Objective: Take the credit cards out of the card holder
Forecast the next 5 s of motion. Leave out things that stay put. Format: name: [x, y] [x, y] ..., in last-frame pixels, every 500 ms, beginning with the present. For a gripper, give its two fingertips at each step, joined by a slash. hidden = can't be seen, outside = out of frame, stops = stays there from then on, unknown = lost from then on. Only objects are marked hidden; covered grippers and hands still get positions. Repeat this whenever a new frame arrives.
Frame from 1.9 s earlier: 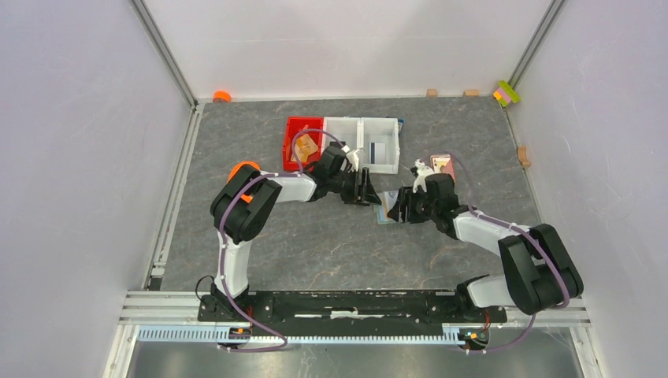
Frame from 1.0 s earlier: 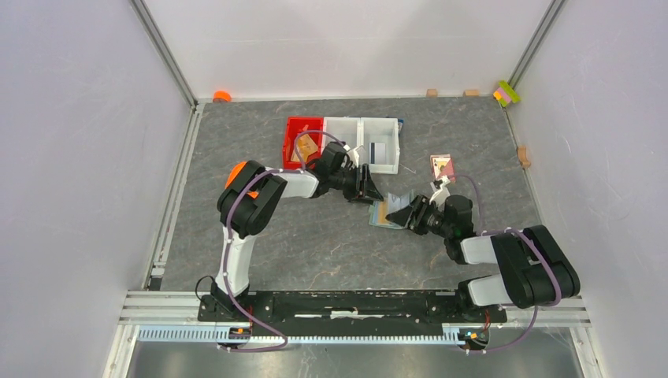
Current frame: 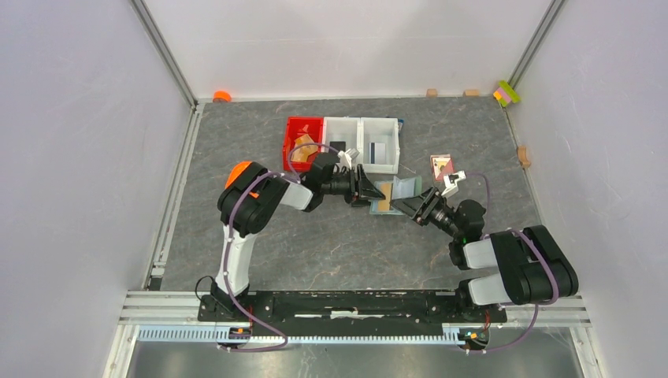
light blue-green card holder: [396, 196] [393, 196] [388, 200] [392, 199] [396, 194] [397, 191] [399, 192] [401, 195] [398, 195] [394, 200] [394, 219]
orange card with black stripe: [386, 197] [384, 195] [378, 198] [383, 197] [387, 191] [388, 188] [389, 190] [390, 194] [393, 195] [393, 200] [389, 218]
robot's left gripper: [379, 203]/[385, 198] [381, 195]/[381, 195] [372, 199]/[372, 199] [378, 197]/[378, 197] [381, 190]/[382, 190] [382, 189]/[382, 189] [384, 191]/[384, 191] [386, 193]/[386, 194] [386, 194]/[386, 195] [386, 199]/[386, 199] [381, 219]/[381, 219]
robot's right gripper: [391, 201]/[396, 204] [391, 200]/[400, 202] [411, 201]/[426, 202] [400, 196]/[406, 195] [398, 194]/[402, 193] [397, 190]/[398, 190] [397, 187]/[398, 186] [399, 189]/[399, 189] [403, 191]/[403, 191] [406, 203]/[409, 203] [402, 228]/[407, 228]

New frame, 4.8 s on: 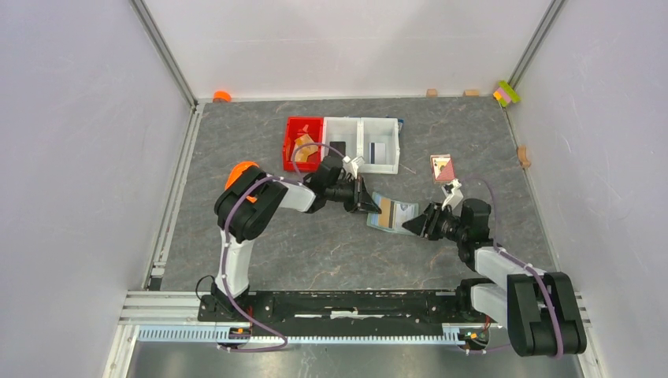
light blue-green card holder: [394, 214] [396, 230] [396, 230] [395, 222] [393, 212] [394, 204] [401, 204] [404, 203] [406, 200] [403, 196] [402, 201]
orange card with black stripe: [388, 214] [389, 229] [390, 228] [392, 220] [393, 211] [395, 203] [397, 202] [399, 201] [399, 198] [399, 197] [396, 203]
robot's left gripper: [380, 212]/[381, 212] [381, 227]/[381, 227] [384, 227]/[385, 227] [387, 219]/[388, 219] [392, 209]/[392, 209] [388, 204]/[389, 204] [391, 202]/[391, 202] [393, 202]/[393, 202] [392, 201]/[393, 201] [394, 207]/[394, 207] [390, 209]/[391, 209]
robot's right gripper: [404, 223]/[409, 224] [404, 231]/[405, 231] [404, 231]/[405, 231] [399, 224]/[402, 224] [403, 211]/[404, 208] [403, 213]/[405, 211] [405, 208]/[405, 206] [406, 203]/[406, 203] [408, 200]/[408, 200] [405, 185]/[406, 184] [405, 189]/[405, 189]

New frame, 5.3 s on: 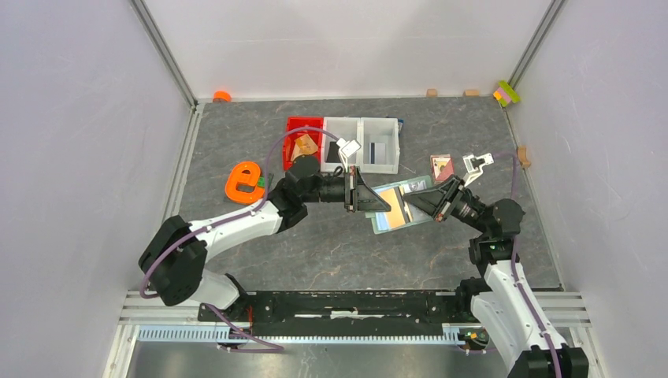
light blue-green card holder: [401, 205] [388, 205] [380, 202] [385, 201] [351, 197] [316, 192] [273, 182] [262, 184] [269, 190] [295, 204] [321, 217]
orange card with black stripe: [395, 207] [392, 205] [391, 199] [393, 200] [396, 190] [372, 185] [324, 166] [299, 144] stops
robot's left gripper: [390, 207]/[390, 207] [376, 207]/[376, 207] [377, 203]/[377, 203] [377, 205]/[377, 205] [347, 201]/[347, 201] [313, 195]/[313, 195] [267, 185]/[267, 185] [260, 191]/[260, 191] [262, 195]/[262, 195] [270, 196]/[270, 196] [305, 207]/[305, 207]
robot's right gripper: [404, 194]/[404, 194] [403, 196]/[403, 196] [400, 203]/[402, 201] [400, 201]/[400, 201] [404, 191]/[404, 191] [380, 185]/[380, 185] [325, 162]/[325, 162] [302, 140]/[302, 140] [301, 141]/[301, 141] [305, 145]/[311, 145] [333, 154]/[352, 148]

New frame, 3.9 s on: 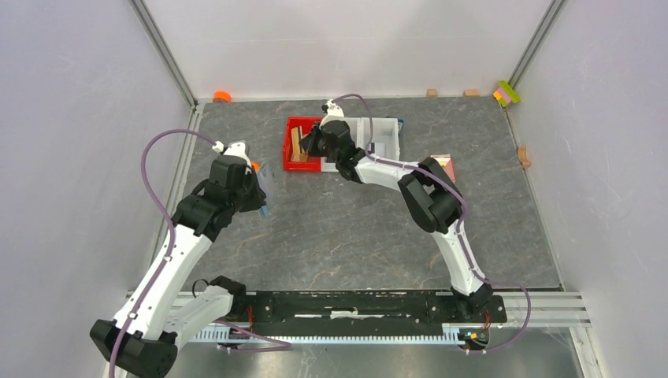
light blue-green card holder: [264, 188] [290, 201] [316, 214] [343, 227] [349, 227] [351, 229] stops
robot's left gripper: [262, 195]/[262, 195] [267, 196]/[267, 196] [297, 204]/[297, 204] [335, 227]/[335, 227] [341, 227]/[341, 227] [342, 228]/[343, 228] [341, 229]/[346, 229] [344, 227]/[345, 227] [349, 226]/[350, 225] [344, 227]/[345, 227] [336, 230]/[338, 230]
robot's right gripper: [303, 141]/[303, 141] [303, 145]/[308, 145] [323, 144]/[339, 140] [362, 205]/[377, 197] [365, 231]/[372, 227] [363, 233]/[363, 233] [364, 234]/[364, 234] [364, 234]/[364, 234] [360, 232]/[360, 232] [371, 230]/[371, 230] [372, 233]/[386, 229]

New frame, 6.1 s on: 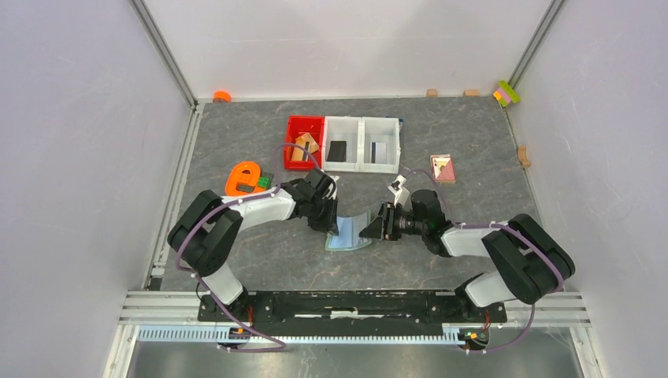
light blue-green card holder: [349, 232] [352, 232] [351, 224] [349, 220] [347, 219] [348, 217] [351, 214] [354, 212] [355, 216] [354, 219] [353, 222]
robot's left gripper: [335, 233]/[336, 233] [335, 233]/[337, 233] [322, 217]/[332, 219] [345, 219]/[348, 219] [348, 217]/[351, 217] [353, 214]/[354, 214] [356, 209]/[357, 208] [359, 211]/[359, 211] [354, 213]/[354, 213] [351, 214]/[351, 214] [347, 222]/[349, 220]

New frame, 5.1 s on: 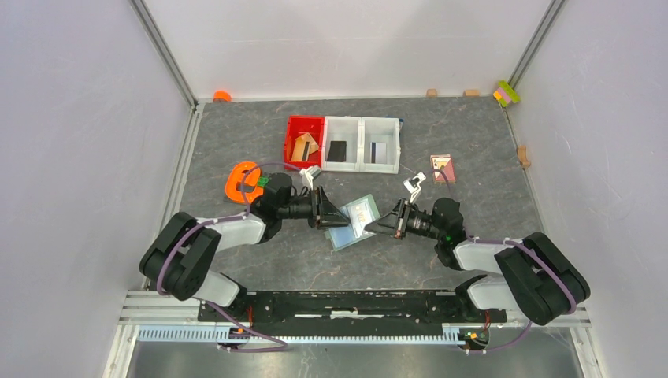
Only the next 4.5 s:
light blue-green card holder: [353, 222] [355, 221] [357, 219] [358, 221] [361, 225] [363, 228] stops
robot's left gripper: [348, 223]/[350, 221] [356, 224]/[356, 224] [357, 222]/[357, 222] [355, 223]/[355, 223] [352, 224]/[352, 224] [353, 232]/[356, 229] [360, 231]/[361, 229] [362, 228]/[362, 228] [361, 229]/[361, 229] [359, 234]/[359, 234]
robot's right gripper: [366, 227]/[366, 227] [366, 225]/[367, 225] [367, 224]/[368, 224] [370, 223]/[370, 223] [373, 225]/[373, 225] [374, 231]/[374, 231] [375, 231]/[375, 231] [375, 231]/[375, 231] [376, 233]/[376, 233] [378, 237]/[378, 237]

